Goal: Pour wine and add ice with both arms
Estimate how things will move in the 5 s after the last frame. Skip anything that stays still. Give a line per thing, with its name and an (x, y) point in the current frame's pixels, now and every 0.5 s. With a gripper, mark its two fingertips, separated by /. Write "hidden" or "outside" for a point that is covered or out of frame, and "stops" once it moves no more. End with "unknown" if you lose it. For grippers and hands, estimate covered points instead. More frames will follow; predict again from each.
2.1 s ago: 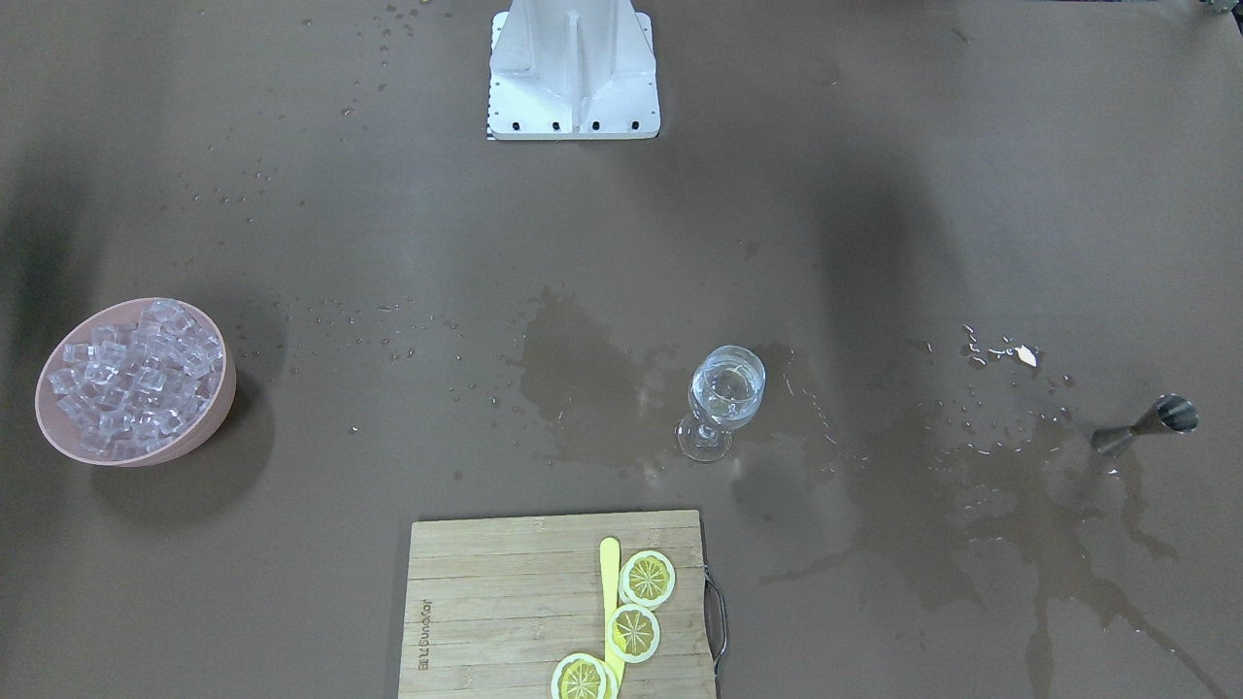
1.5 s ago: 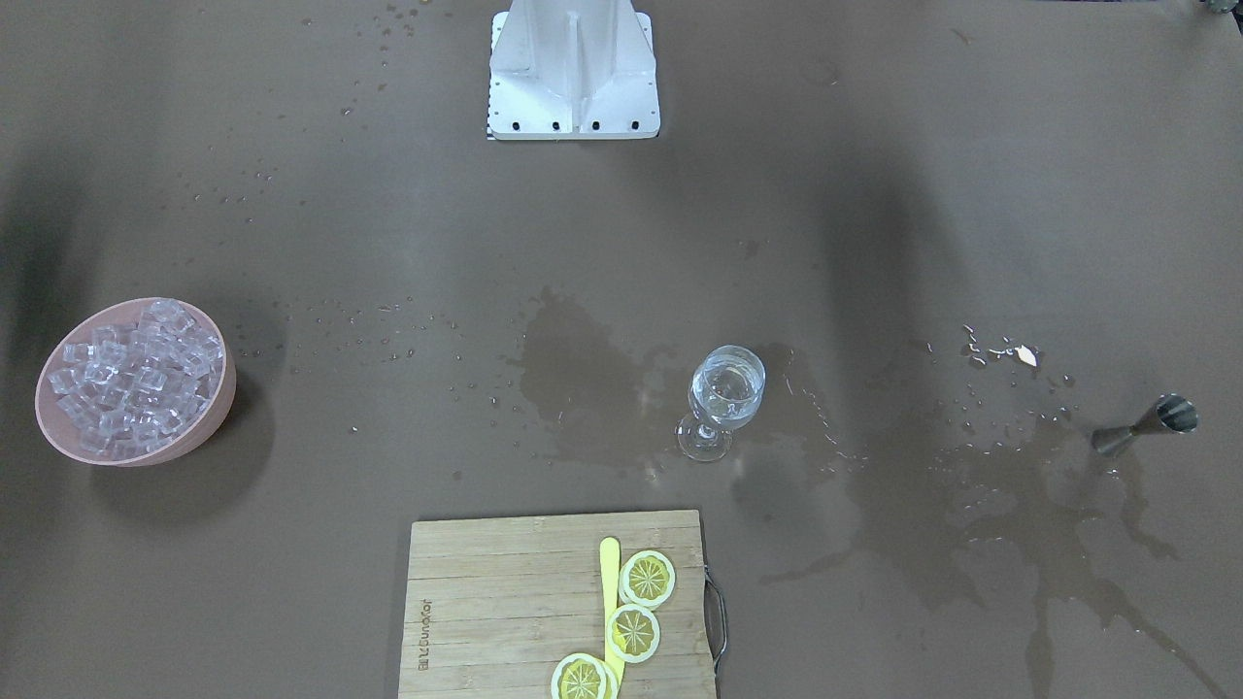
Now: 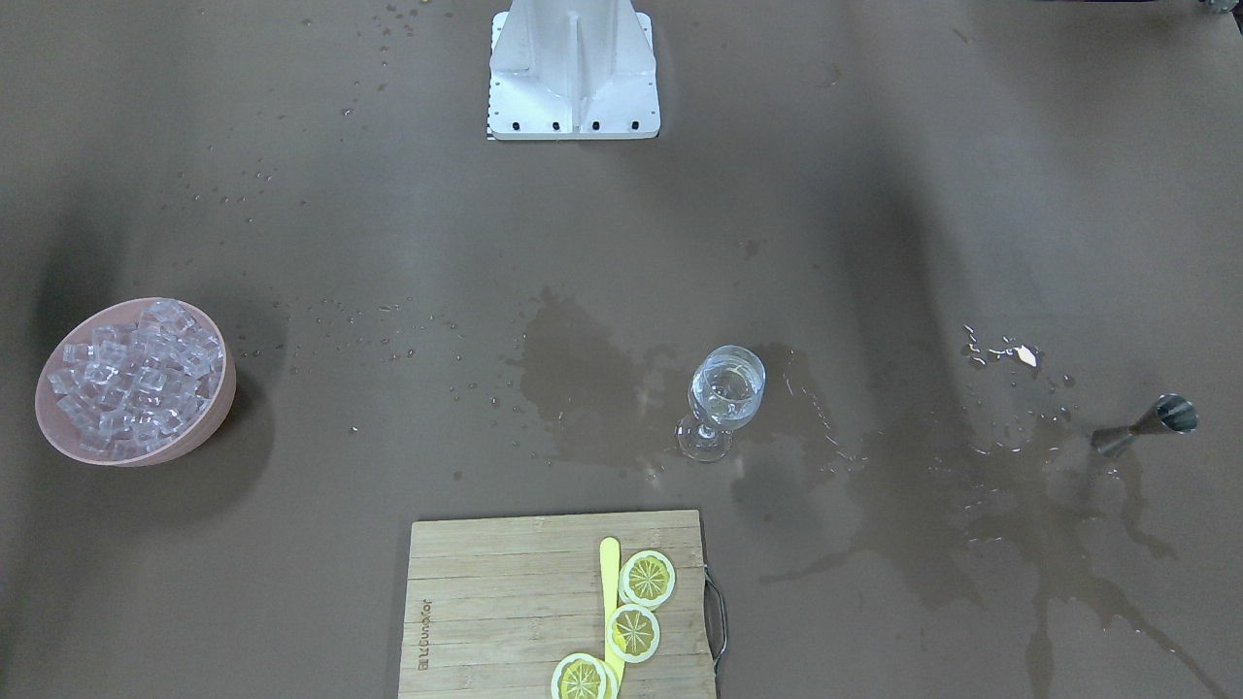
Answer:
robot's left gripper: outside outside outside outside outside (1237, 357)/(1174, 362) (1196, 366)/(1131, 372) (1189, 380)/(1127, 387) (1176, 392)/(1114, 399) (1151, 409)/(1089, 416) (1132, 409)/(1073, 415)
robot's right gripper: outside outside (80, 422)/outside (145, 414)/(64, 408) (165, 392)/(91, 387) (196, 372)/(135, 368) (194, 370)/(165, 369) (192, 371)/(154, 369) (181, 376)/(139, 372) stops

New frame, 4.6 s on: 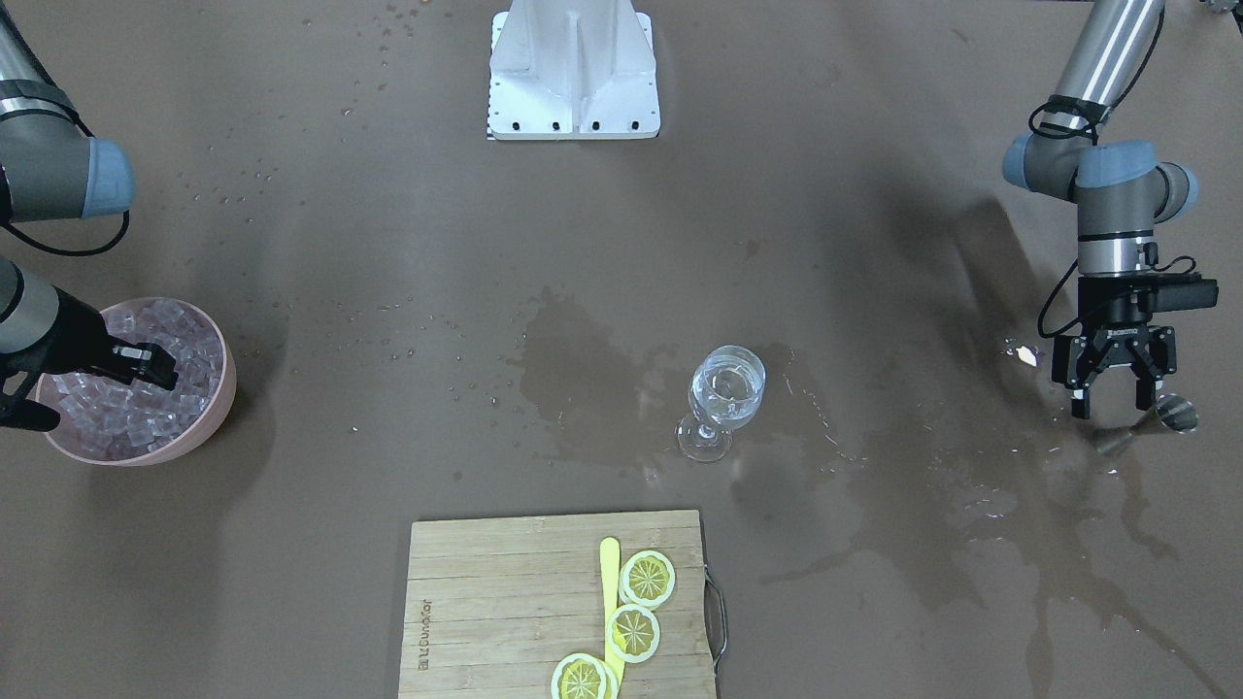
clear ice cube: (155, 381) (155, 381) (157, 383) (161, 392) (156, 397) (151, 403) (121, 414) (92, 420) (68, 422) (44, 423) (36, 415)
robot's left gripper: (1145, 410)/(1084, 417) (1132, 408)/(1073, 414) (1139, 409)/(1079, 415) (1143, 411)/(1084, 417) (1153, 421)/(1095, 427) (1161, 428)/(1105, 435) (1171, 437)/(1116, 444) (1170, 445)/(1123, 451) (1174, 446)/(1130, 452) stops
robot's right gripper: (176, 382)/(136, 377) (173, 383)/(141, 379) (170, 383)/(144, 380) (170, 393)/(151, 391) (175, 395)/(157, 393) (159, 401)/(140, 399) (119, 417)/(100, 414) (78, 427)/(59, 424) (58, 434)/(38, 431) (36, 438)/(13, 436) (23, 431)/outside

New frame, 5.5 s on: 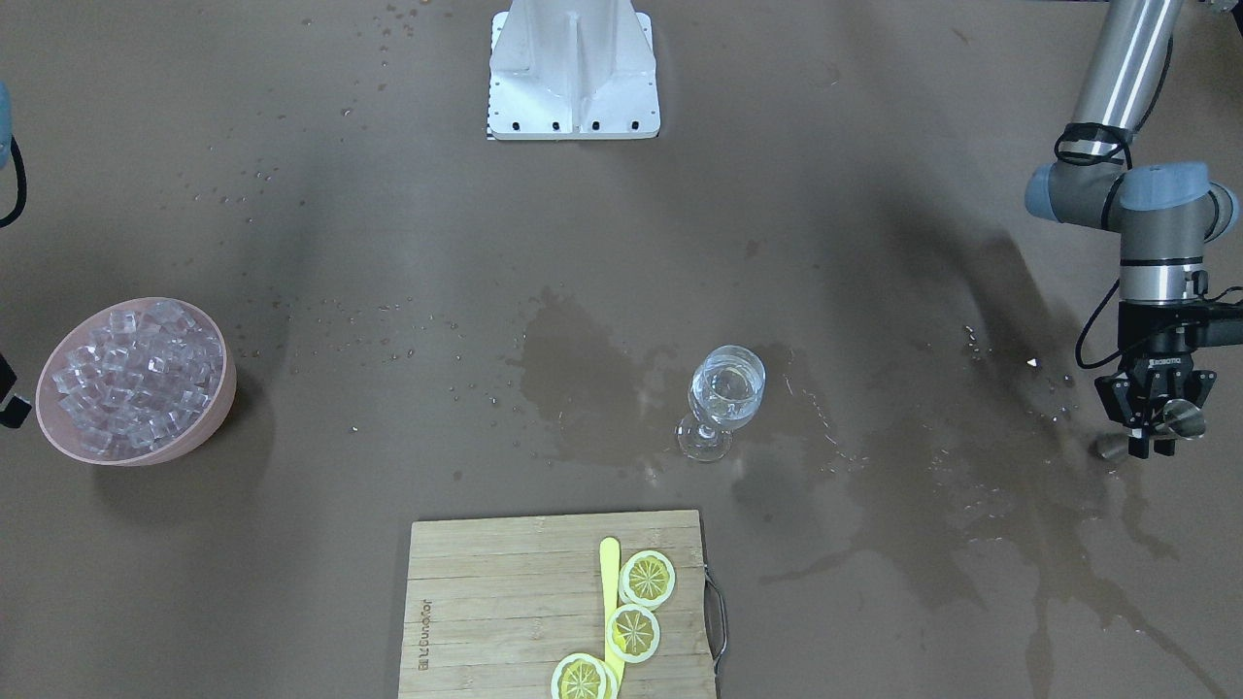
steel jigger: (1156, 427) (1165, 428) (1175, 430) (1184, 431) (1151, 444) (1116, 458) (1037, 443) (943, 416) (871, 394) (869, 386) (866, 377)
clear ice cube: (29, 404) (33, 398) (37, 391) (41, 385) (31, 384) (20, 383) (15, 383) stops
robot's left gripper: (1164, 454)/(1142, 456) (1168, 455)/(1150, 456) (1170, 455)/(1154, 455) (1178, 462)/(1162, 463) (1165, 473)/(1145, 475) (1120, 490)/(1098, 494) (1072, 482)/(1049, 486) (952, 449)/(929, 451) (887, 425)/(863, 426) (912, 407)/(888, 408) (914, 404)/(890, 405)

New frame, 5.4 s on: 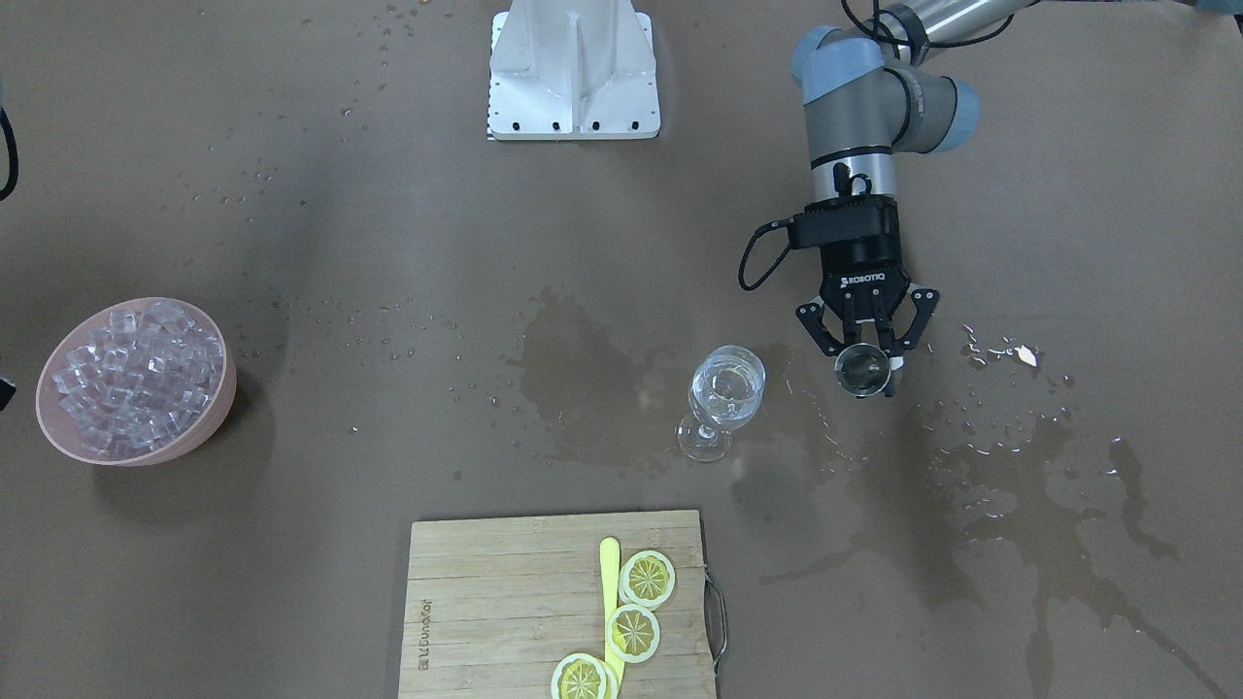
steel jigger: (864, 371) (837, 366) (812, 361) (819, 359) (827, 358) (837, 361) (837, 360) (830, 358) (822, 355) (819, 347) (816, 338)
robot's left gripper: (882, 394)/(859, 395) (843, 388)/(824, 388) (834, 384)/(815, 384) (843, 380)/(824, 381) (850, 378)/(832, 379) (861, 381)/(844, 383) (868, 381)/(851, 383) (855, 380)/(839, 383) (848, 376)/(832, 379) (834, 361)/(820, 364) (841, 354)/(827, 358)

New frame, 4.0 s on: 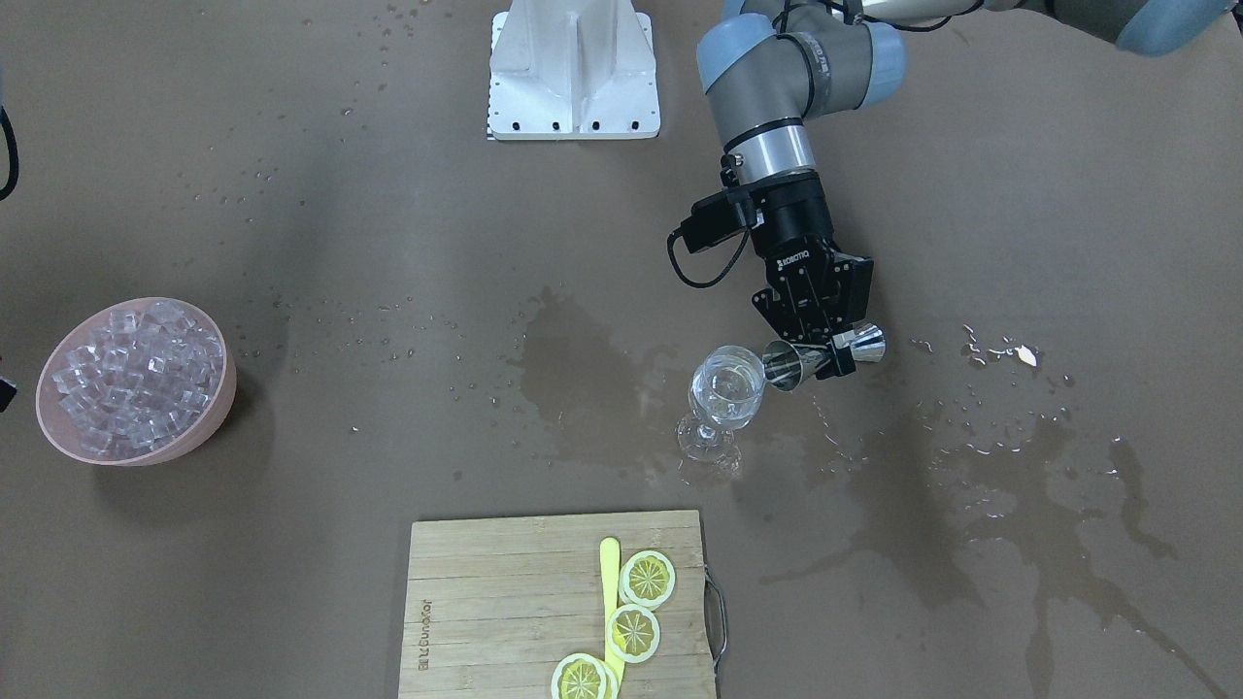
steel jigger: (821, 355) (818, 346) (815, 337) (812, 330) (810, 326) (809, 325) (811, 326) (830, 336) (848, 346) (903, 372) (1010, 421)
robot's left gripper: (847, 375)/(832, 378) (835, 360)/(820, 364) (841, 354)/(827, 357) (838, 345)/(824, 349) (834, 345)/(821, 348) (833, 344)/(820, 347) (829, 342)/(817, 346) (821, 341)/(808, 345) (850, 357)/(833, 360) (911, 380)/(890, 382) (1003, 428)/(980, 427)
robot's right gripper: (9, 402)/outside (8, 401)/outside (8, 401)/outside (9, 402)/outside (9, 402)/outside (11, 401)/outside (12, 401)/outside (13, 401)/outside (17, 401)/outside (53, 399)/(26, 398) (130, 435)/(101, 435)

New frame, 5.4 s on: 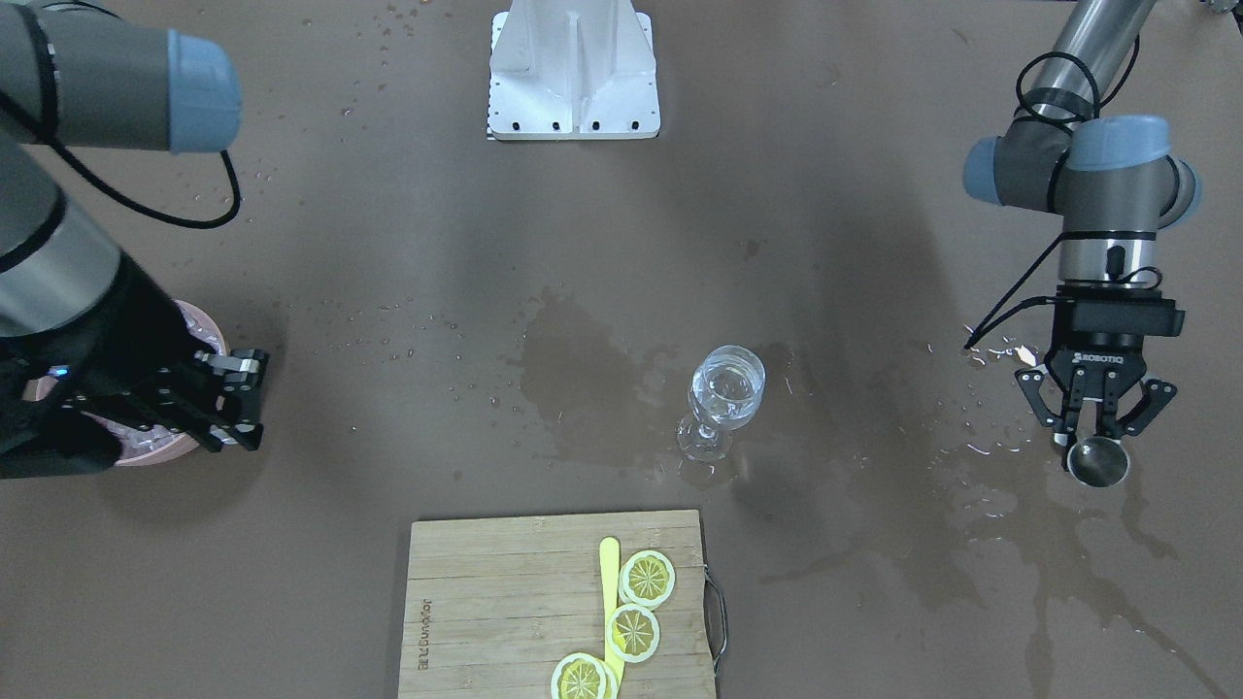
steel jigger: (1095, 460) (1160, 437) (1220, 415) (1227, 410) (1234, 404) (1235, 402) (1221, 411) (1207, 420) (1208, 419) (1204, 416) (1195, 413)
robot's left gripper: (1090, 471)/(1067, 468) (1183, 450)/(1161, 448) (1226, 434)/(1206, 433) outside outside outside (1232, 425)/(1214, 425) (1204, 437)/(1187, 436) (1213, 436)/(1196, 436) (1205, 432)/(1190, 432) (1190, 430)/(1175, 431)
robot's right gripper: (257, 440)/(228, 442) (459, 405)/(430, 411) (563, 361)/(537, 367) (658, 323)/(634, 329) (717, 341)/(692, 346) (729, 370)/(705, 375) (744, 384)/(721, 389) (749, 385)/(726, 391) (765, 377)/(718, 388) (733, 386)/(647, 410) (564, 456)/(472, 479)

